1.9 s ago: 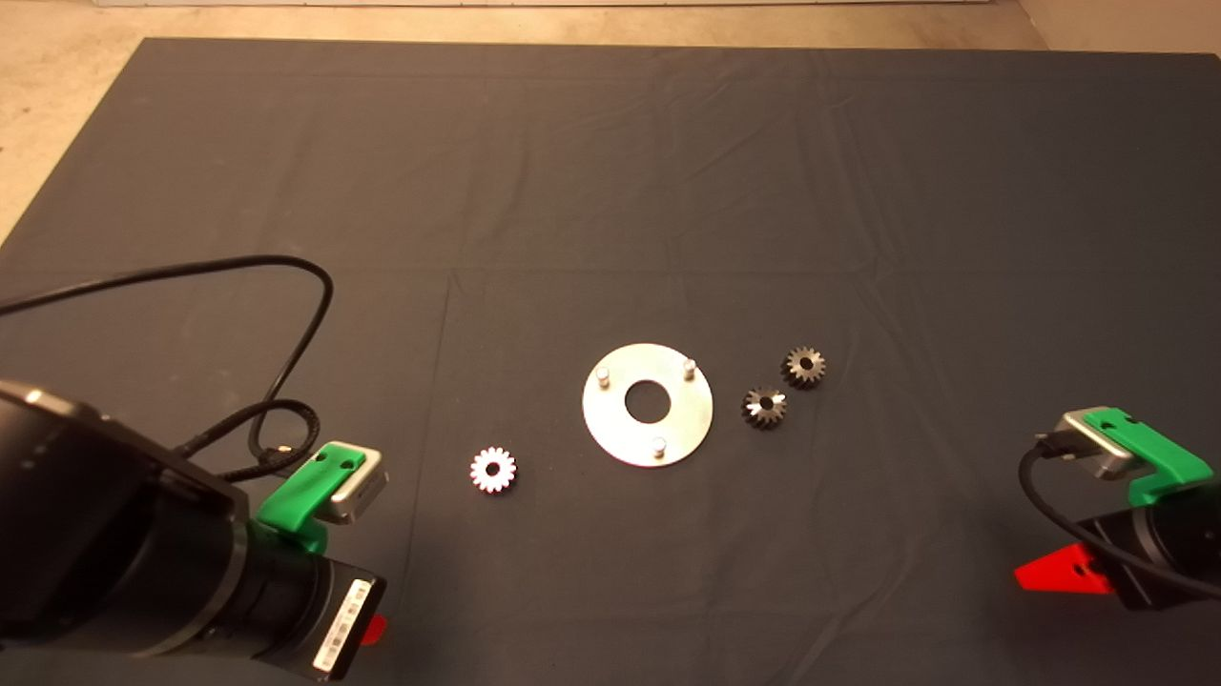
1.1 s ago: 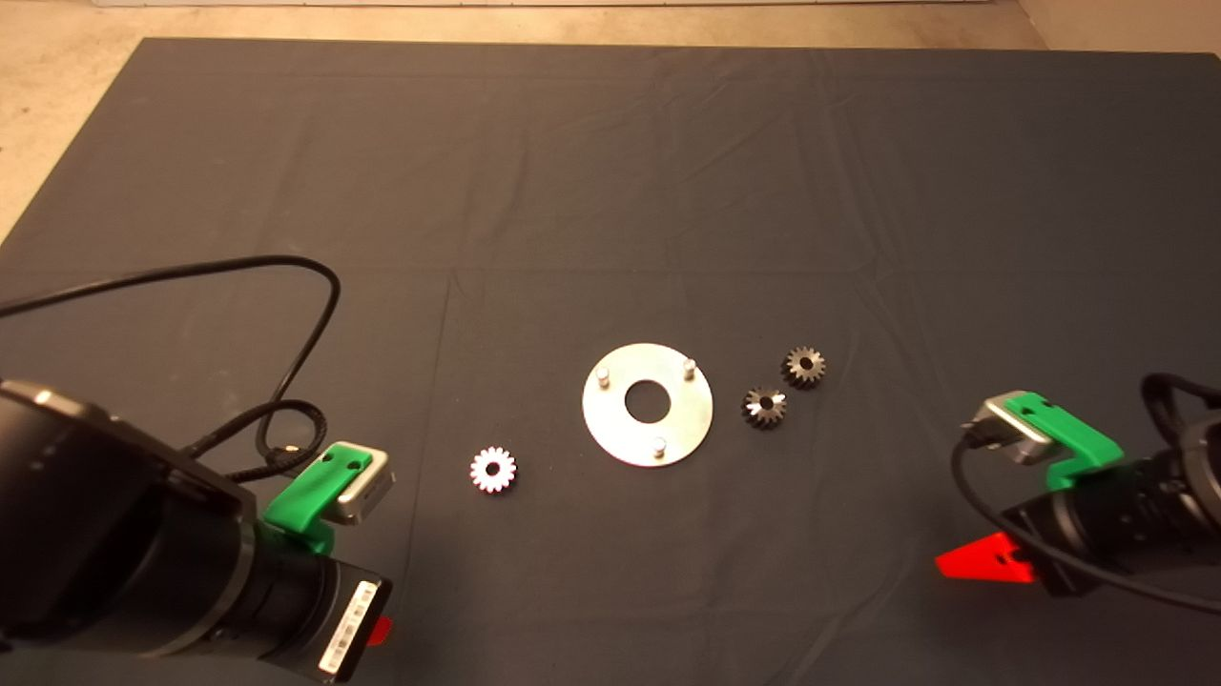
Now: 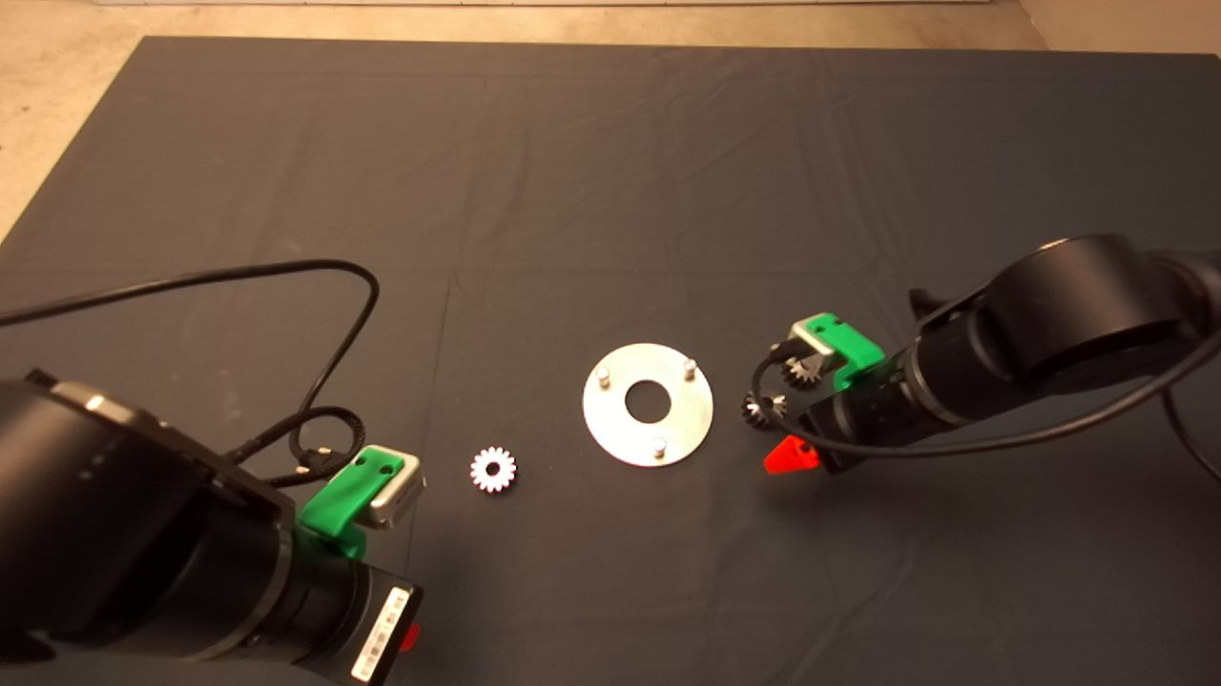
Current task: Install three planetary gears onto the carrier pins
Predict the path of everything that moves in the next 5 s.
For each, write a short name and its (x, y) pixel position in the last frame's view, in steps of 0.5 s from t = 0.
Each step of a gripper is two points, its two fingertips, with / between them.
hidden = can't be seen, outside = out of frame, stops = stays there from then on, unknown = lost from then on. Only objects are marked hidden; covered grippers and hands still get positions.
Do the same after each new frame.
robot's right gripper: (783, 453)/(844, 427) (760, 454)/(817, 421) (761, 449)/(817, 411) (763, 435)/(819, 399) (763, 429)/(816, 395) (757, 434)/(801, 405) (758, 427)/(793, 403) (756, 419)/(788, 398) (759, 420)/(783, 404) (759, 419)/(781, 404) (754, 437)/(774, 420)

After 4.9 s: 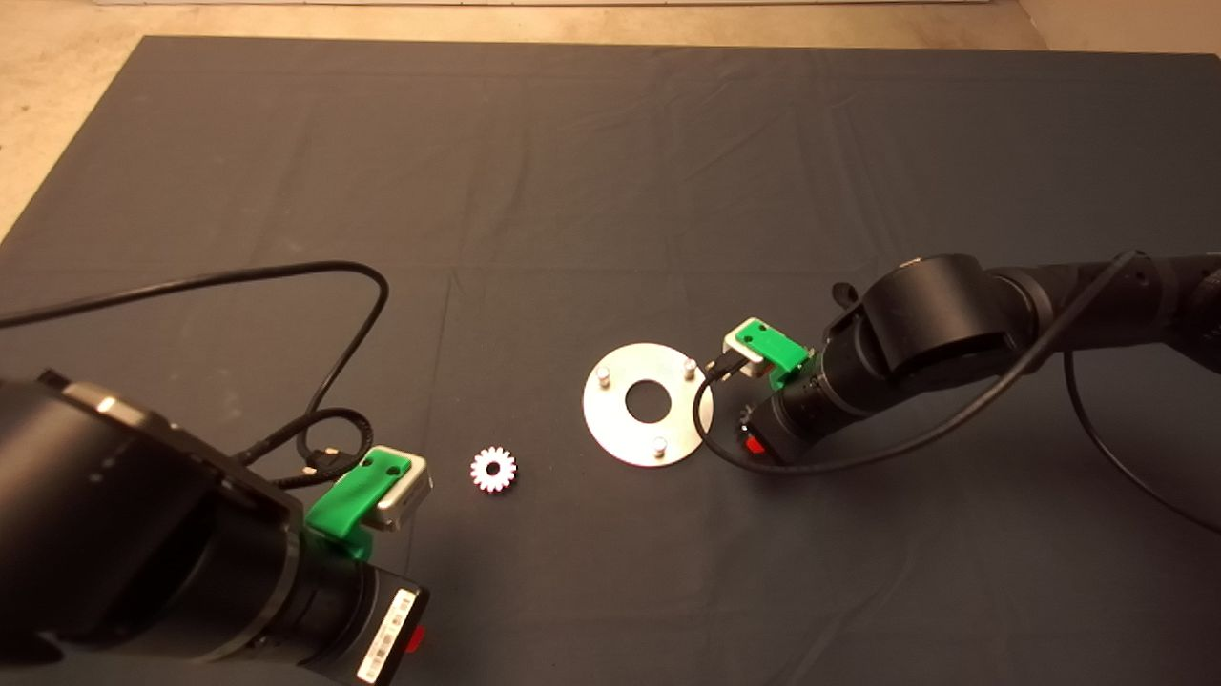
dark metal gear: (757, 425) (748, 395) (694, 418) (672, 422) (655, 423) (649, 448) (647, 446) (649, 440) (652, 433) stops
robot's right gripper: (756, 433)/(776, 418) (750, 407)/(771, 389) (685, 439)/(703, 416) (669, 449)/(688, 425) (654, 444)/(672, 420) (649, 469)/(667, 444) (650, 474)/(667, 449) (652, 458)/(669, 434) stops

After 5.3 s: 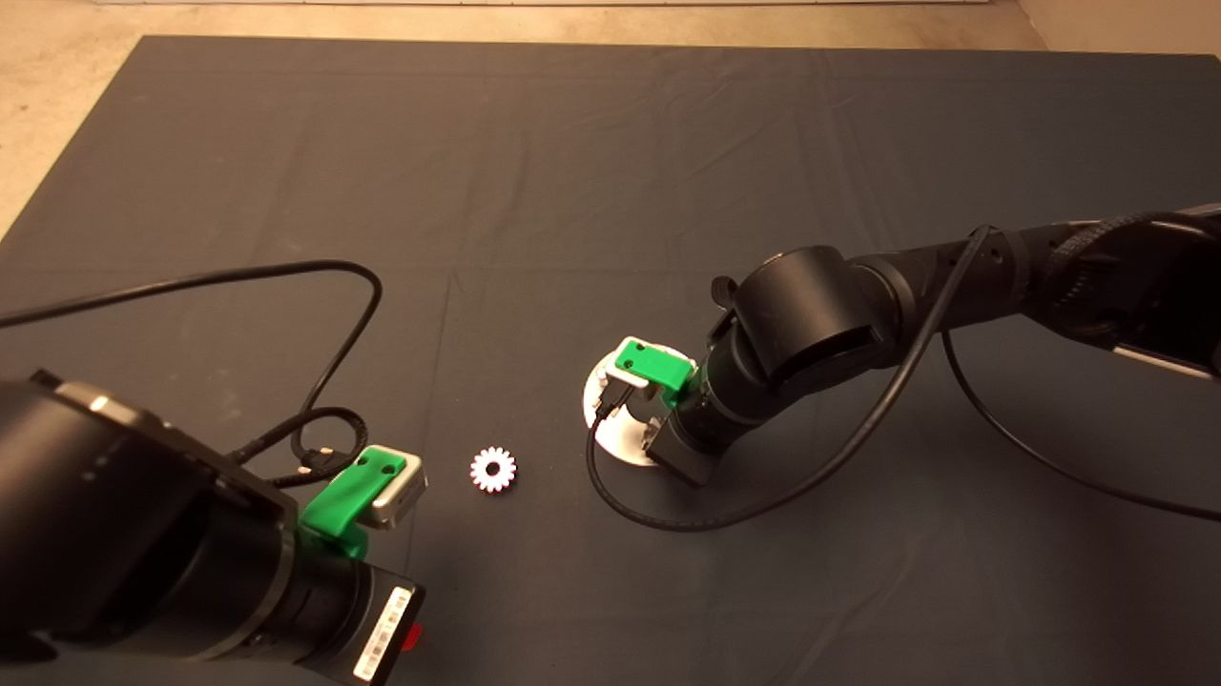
robot's right gripper: (665, 457)/(681, 432) (666, 458)/(681, 434) (666, 459)/(681, 435) (666, 459)/(681, 435) (666, 460)/(680, 435) (665, 466)/(680, 439) (663, 469)/(678, 440) (662, 471)/(682, 436) (714, 388)/(744, 351) (798, 358)/(839, 323) (833, 361)/(875, 326)

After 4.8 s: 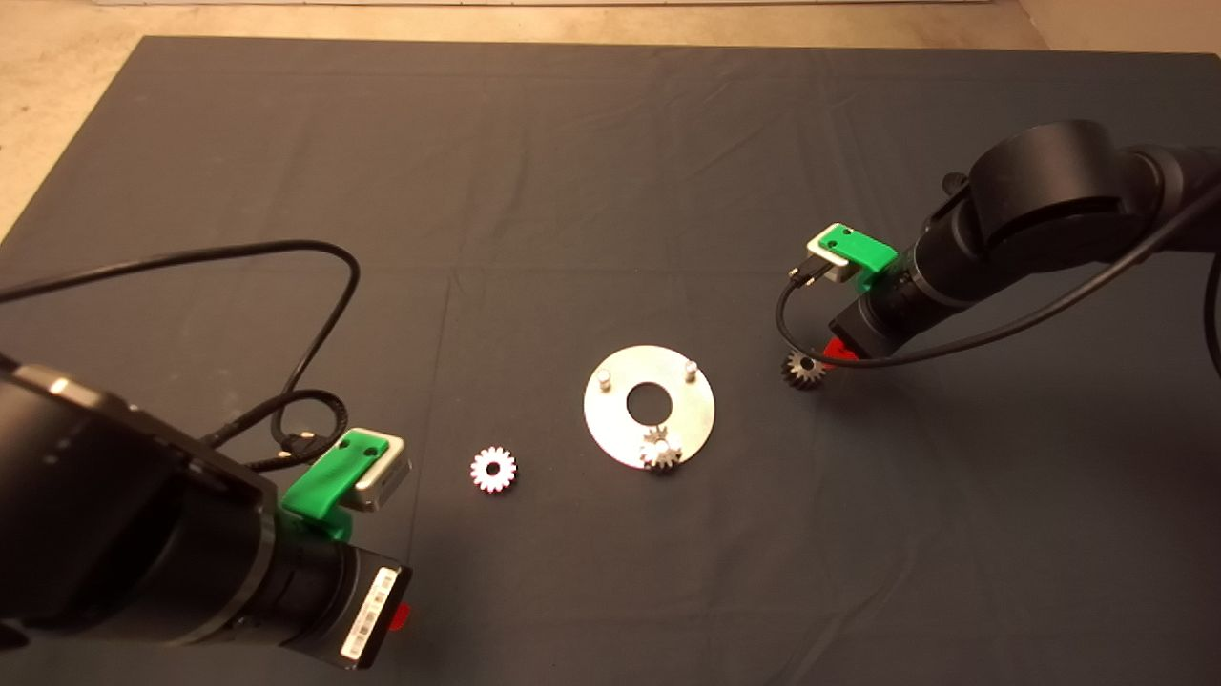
robot's right gripper: (829, 357)/(872, 323) (835, 372)/(877, 337) (831, 404)/(871, 370) (821, 387)/(863, 358) (804, 384)/(844, 356) (789, 381)/(829, 353) (789, 392)/(829, 364) (793, 389)/(828, 365) (798, 385)/(827, 365) stops

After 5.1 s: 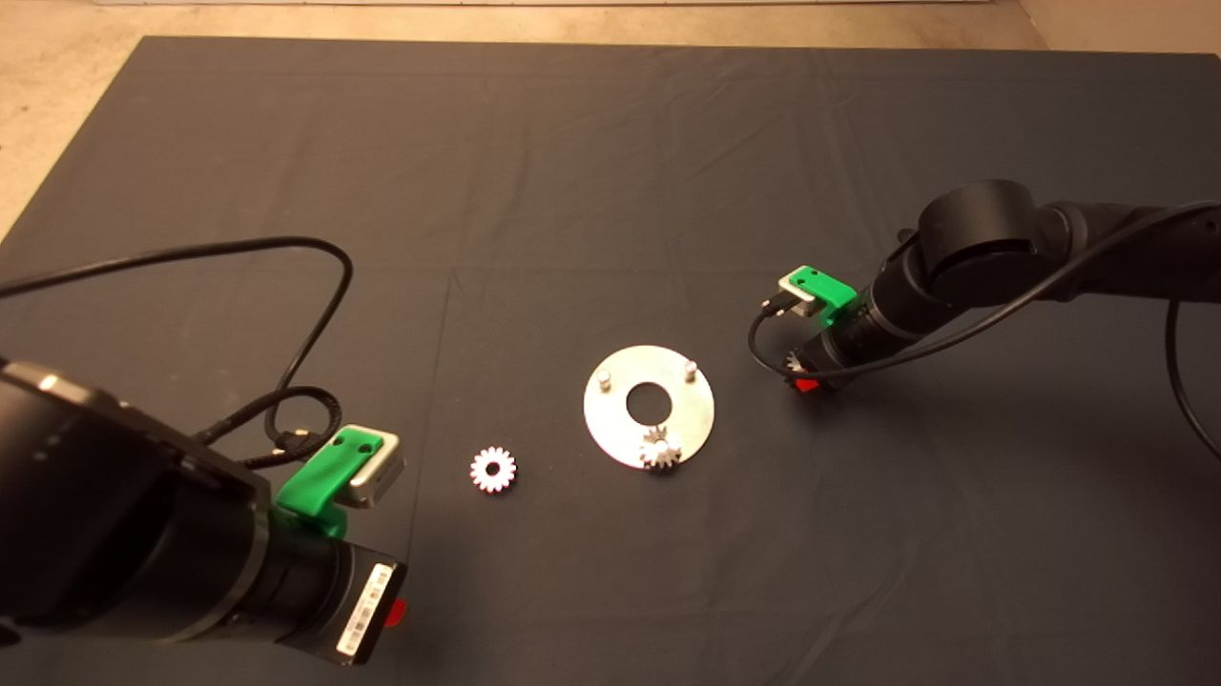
dark metal gear: (803, 368) (803, 368) (803, 368) (803, 368) (791, 367) (769, 366) (747, 365) (727, 373) (707, 387) (699, 375) (694, 356)
robot's right gripper: (804, 381)/(821, 369) (805, 381)/(821, 369) (805, 380)/(821, 370) (806, 380)/(820, 370) (818, 327)/(833, 318) (798, 312)/(813, 301) (757, 334)/(771, 321) (742, 434)/(753, 418) (721, 425)/(733, 410) (679, 396)/(691, 381) (705, 364)/(716, 349)

